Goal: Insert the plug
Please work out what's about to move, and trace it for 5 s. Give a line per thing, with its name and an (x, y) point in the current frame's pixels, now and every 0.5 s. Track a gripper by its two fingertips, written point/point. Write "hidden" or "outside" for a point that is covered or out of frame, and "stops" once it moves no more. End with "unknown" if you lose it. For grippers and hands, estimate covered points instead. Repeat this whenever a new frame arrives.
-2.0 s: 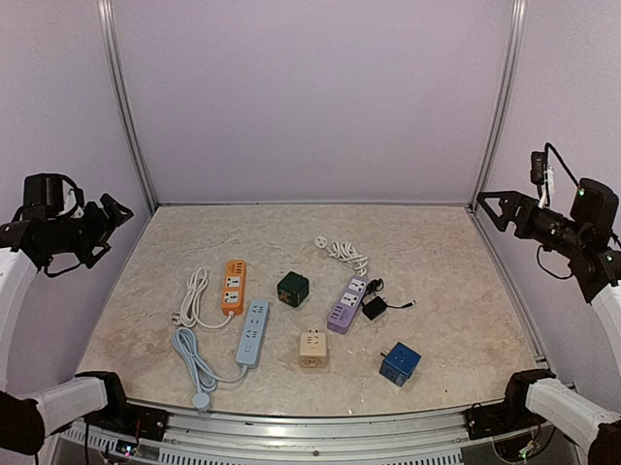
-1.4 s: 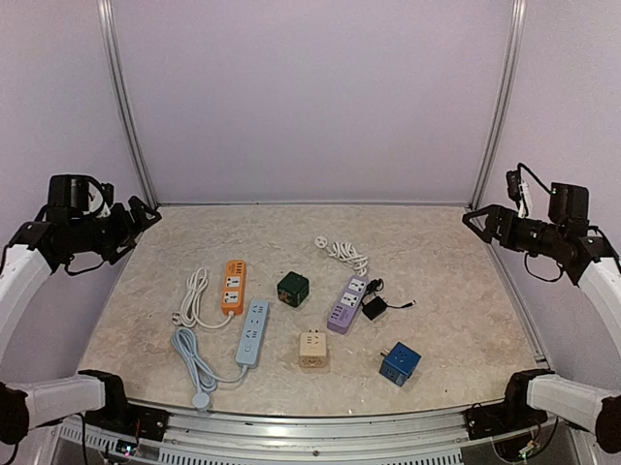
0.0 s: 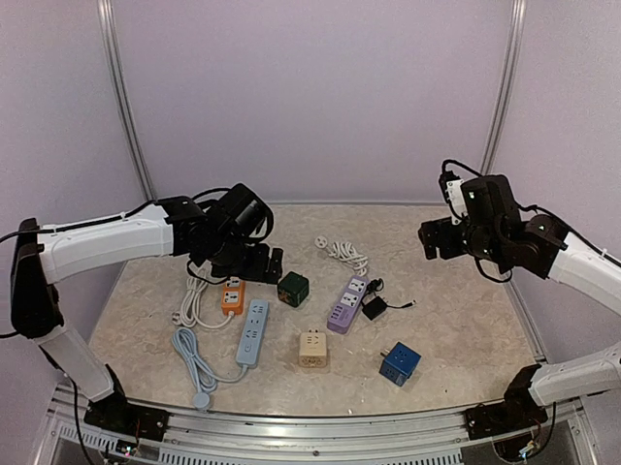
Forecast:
blue cube plug adapter: (400, 363) (400, 363) (400, 363) (400, 363) (400, 363) (400, 363) (400, 363) (400, 363) (400, 363) (399, 363) (399, 336)
robot's left gripper: (240, 271)/(281, 275) (262, 270)/(303, 276) (269, 277)/(310, 283) (248, 285)/(290, 289) (259, 288)/(300, 294) (277, 282)/(318, 288) (279, 287)/(320, 293) (281, 290)/(322, 295) (281, 292)/(321, 298) (282, 293)/(322, 298) (287, 290)/(326, 298)
robot's right gripper: (420, 233)/(459, 224) (412, 252)/(450, 241) (407, 256)/(445, 244) (397, 265)/(433, 251) (394, 273)/(430, 258) (383, 340)/(415, 315) (397, 365)/(431, 342) (388, 377)/(422, 353) (393, 378)/(425, 357) (394, 372)/(414, 359) (396, 350)/(412, 336)

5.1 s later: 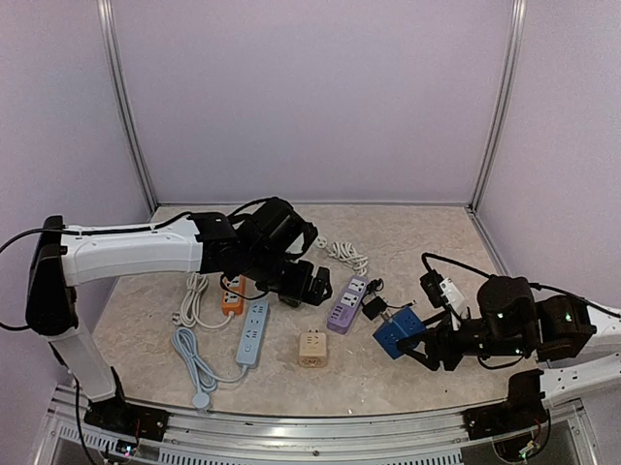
blue cube plug adapter: (399, 332) (396, 331) (393, 330) (390, 332) (388, 333) (382, 323) (368, 285) (358, 283) (365, 279) (377, 280) (390, 283)
robot's left gripper: (292, 286)/(330, 295) (334, 292)/(360, 314) (340, 283)/(346, 318) (371, 299)/(369, 335) (382, 319)/(379, 348) (382, 325)/(380, 348) (358, 285)/(364, 283) (347, 287)/(357, 266) (355, 287)/(364, 261) (373, 289)/(382, 260) (387, 289)/(395, 259)
robot's right gripper: (399, 344)/(415, 330) (397, 342)/(409, 324) (406, 340)/(410, 318) (401, 347)/(402, 324) (397, 348)/(397, 325) (397, 350)/(398, 327) (377, 321)/(402, 280) (398, 294)/(428, 246) (393, 311)/(413, 259) (395, 307)/(416, 259) (397, 307)/(415, 265)

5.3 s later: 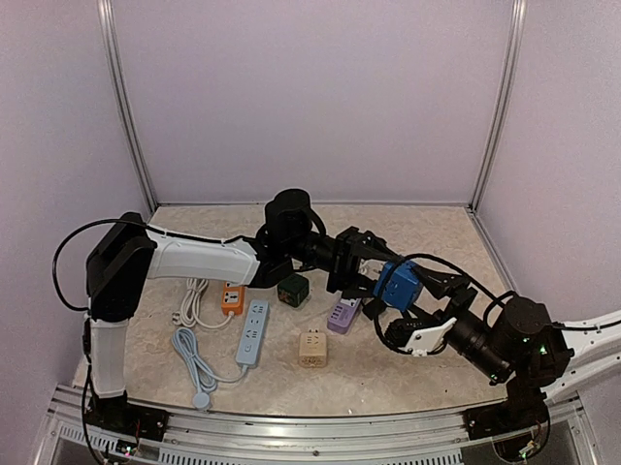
blue cube plug adapter: (399, 285) (398, 285) (406, 263) (438, 223) (473, 197) (478, 194) (483, 191) (482, 190) (483, 189) (468, 174) (428, 211)
black power adapter with cable: (376, 305) (376, 305) (376, 305) (376, 305) (376, 305) (376, 305) (376, 305) (382, 306) (406, 304) stops
robot's left gripper: (391, 294)/(399, 264) (390, 294)/(398, 264) (355, 277)/(363, 230) (317, 281)/(350, 254) (343, 308)/(385, 301) (364, 311)/(404, 308) (364, 313)/(402, 312) (370, 312)/(407, 308) (393, 319)/(425, 313) (338, 256)/(378, 251) (279, 282)/(319, 279)
robot's right gripper: (399, 301)/(415, 268) (400, 299)/(413, 270) (405, 283)/(423, 249) (436, 239)/(462, 212) (462, 215)/(492, 196) (473, 204)/(504, 188) (472, 205)/(502, 189) (469, 207)/(499, 190) (470, 205)/(501, 190) (455, 190)/(486, 178) (422, 197)/(446, 193)

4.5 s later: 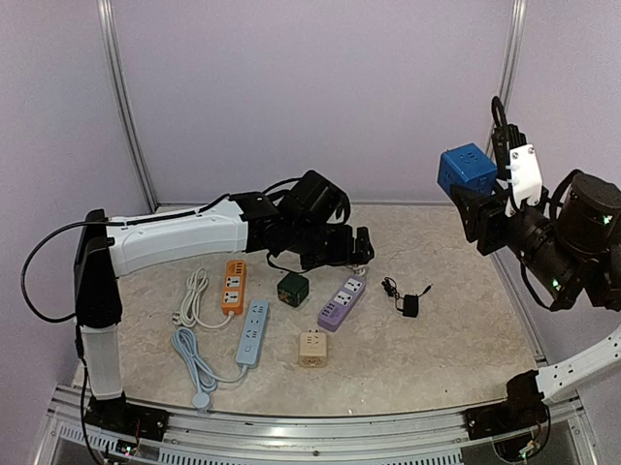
blue cube plug adapter: (468, 173) (427, 212) (392, 240) (380, 261) (386, 273) (384, 278) (383, 282) (381, 287) (379, 286) (378, 282) (376, 277)
robot's left gripper: (332, 260)/(372, 255) (279, 281)/(319, 278) (282, 276)/(320, 283) (344, 260)/(366, 305) (362, 261)/(376, 316) (369, 258)/(384, 310) (368, 264)/(381, 303) (371, 275)/(380, 306) (370, 275)/(380, 305) (368, 270)/(379, 300) (366, 261)/(383, 298)
robot's right gripper: (454, 186)/(486, 175) (421, 200)/(444, 197) (390, 243)/(403, 242) (377, 262)/(387, 259) (390, 276)/(400, 271) (386, 281)/(395, 276) (383, 285)/(391, 280) (381, 289)/(390, 285) (379, 287)/(388, 284) (374, 280)/(384, 278) (374, 276)/(382, 274)

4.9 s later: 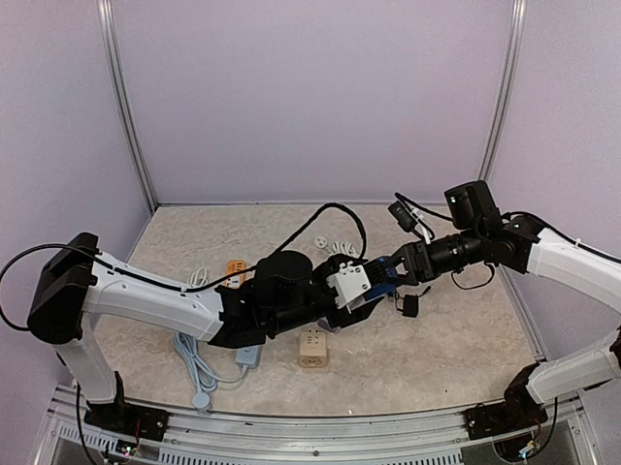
blue cube plug adapter: (376, 278) (376, 266) (397, 250) (412, 245) (426, 240) stops
purple power strip: (342, 302) (342, 302) (342, 302) (342, 302) (342, 302) (342, 302) (351, 305) (356, 306) stops
robot's left gripper: (367, 264)/(382, 298) (335, 255)/(365, 295) (310, 250)/(349, 261) (308, 296)/(347, 307) (315, 314)/(347, 325) (321, 314)/(344, 323) (339, 325)/(358, 341) (326, 317)/(359, 333) (342, 303)/(373, 315) (344, 311)/(361, 318) (341, 317)/(362, 327)
robot's right gripper: (374, 276)/(383, 274) (374, 264)/(386, 259) (392, 249)/(408, 244) (417, 238)/(435, 234) (424, 234)/(442, 230) (425, 237)/(443, 233) stops

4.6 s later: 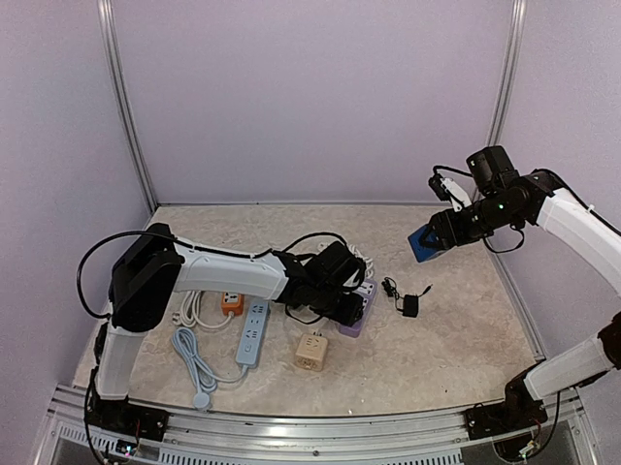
blue cube plug adapter: (428, 242) (427, 243) (427, 243) (425, 244) (422, 248) (408, 261) (395, 269) (385, 275) (379, 279) (378, 280) (376, 285)
robot's left gripper: (346, 312)/(360, 318) (337, 319)/(359, 327) (351, 319)/(369, 325) (346, 322)/(363, 329) (339, 323)/(355, 332) (319, 320)/(352, 337) (312, 321)/(344, 337) (305, 321)/(338, 334) (299, 320)/(333, 329) (317, 316)/(352, 332) (313, 321)/(345, 339)
robot's right gripper: (423, 240)/(441, 237) (423, 240)/(441, 237) (422, 241)/(440, 237) (422, 241)/(439, 237) (418, 245)/(435, 242) (397, 261)/(414, 256) (384, 275)/(399, 268) (375, 280)/(391, 269) (369, 280)/(384, 268) (369, 282)/(384, 270) (368, 287)/(383, 275)

